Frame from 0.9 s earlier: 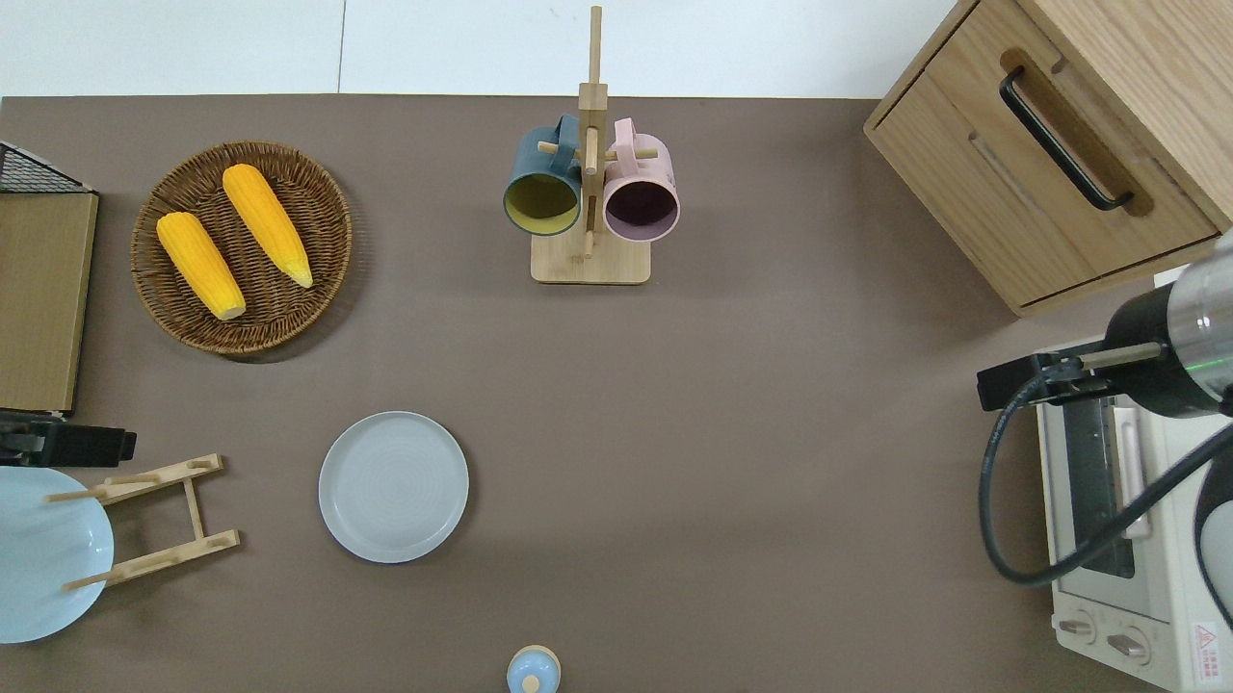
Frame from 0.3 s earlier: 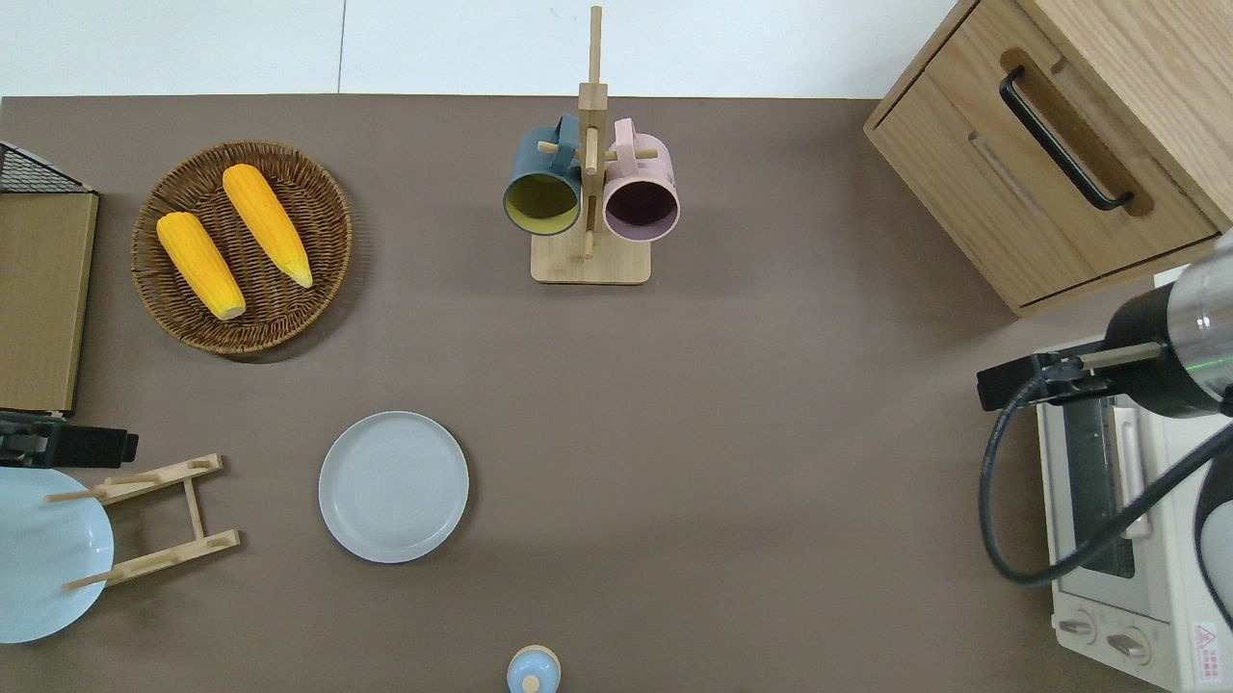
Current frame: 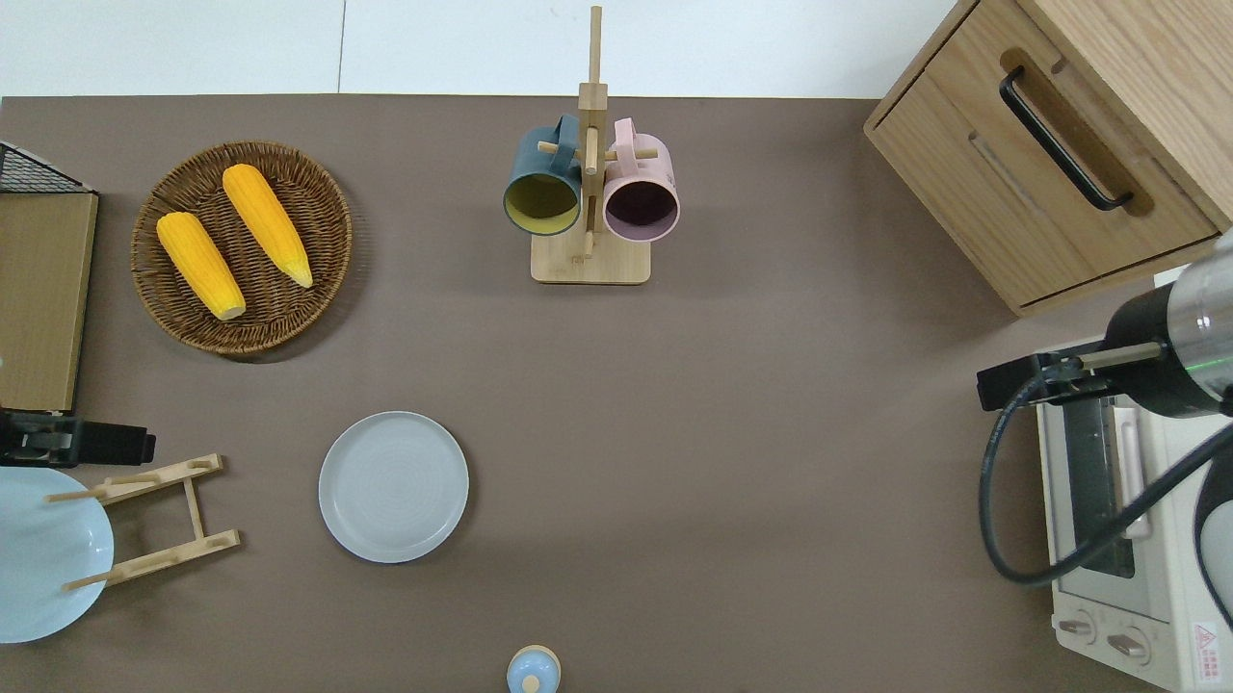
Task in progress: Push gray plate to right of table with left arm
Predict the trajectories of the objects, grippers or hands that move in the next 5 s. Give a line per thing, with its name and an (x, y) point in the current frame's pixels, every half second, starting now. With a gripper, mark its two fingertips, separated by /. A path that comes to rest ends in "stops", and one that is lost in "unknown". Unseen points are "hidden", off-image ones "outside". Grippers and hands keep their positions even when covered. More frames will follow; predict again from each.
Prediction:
gray plate: (393, 487) (393, 487) (393, 487) (393, 487) (393, 487) (393, 487) (393, 487) (402, 485) (408, 483) (449, 477) (517, 468)
robot's left gripper: (149, 449)/(41, 446) (203, 461)/(102, 462) (262, 474)/(175, 477) (301, 485)/(223, 489) (329, 494)/(256, 498) (367, 484)/(298, 490) (369, 484)/(304, 490) (347, 485)/(333, 486) (341, 484)/(338, 484) (386, 477)/(383, 477) (454, 469)/(451, 470)

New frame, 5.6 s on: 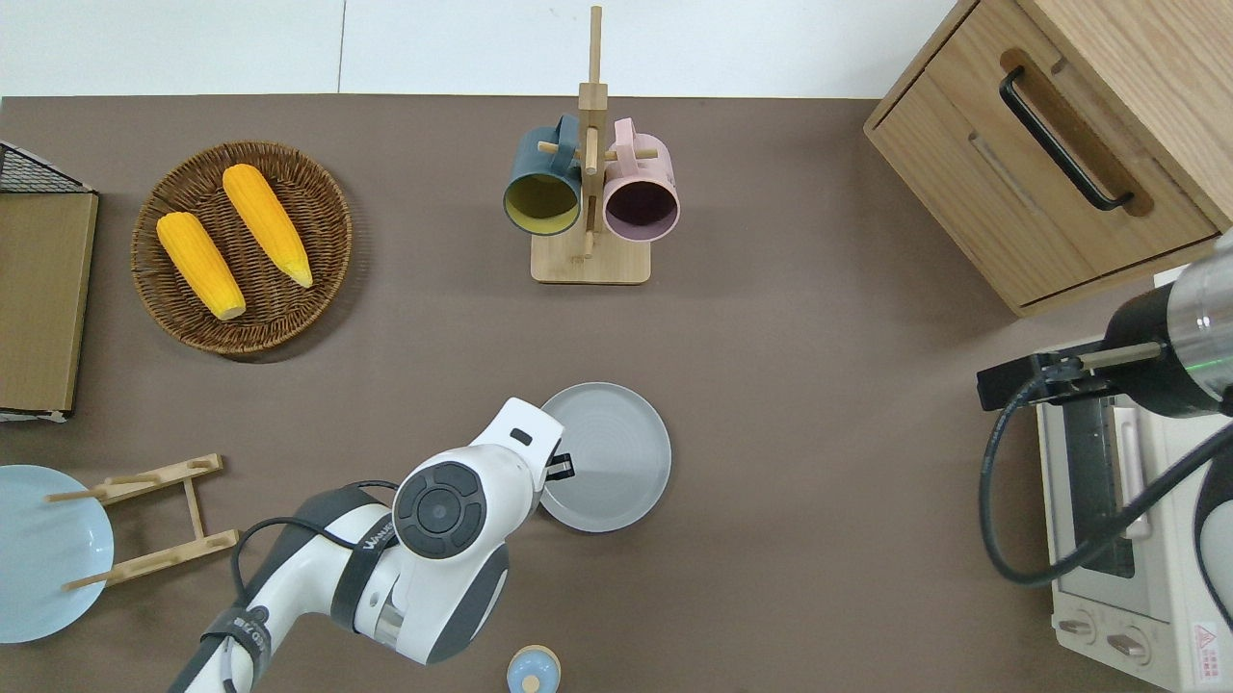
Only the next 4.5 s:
gray plate: (599, 456) (659, 449) (711, 449) (753, 450) (770, 449) stops
robot's left gripper: (535, 471)/(532, 472) (593, 465)/(590, 466) (647, 467)/(644, 468) (687, 470)/(684, 471) (716, 463)/(695, 469) (721, 452)/(655, 471) (627, 443)/(557, 456) (512, 435)/(433, 445) (394, 412)/(309, 420) (296, 392)/(202, 393)

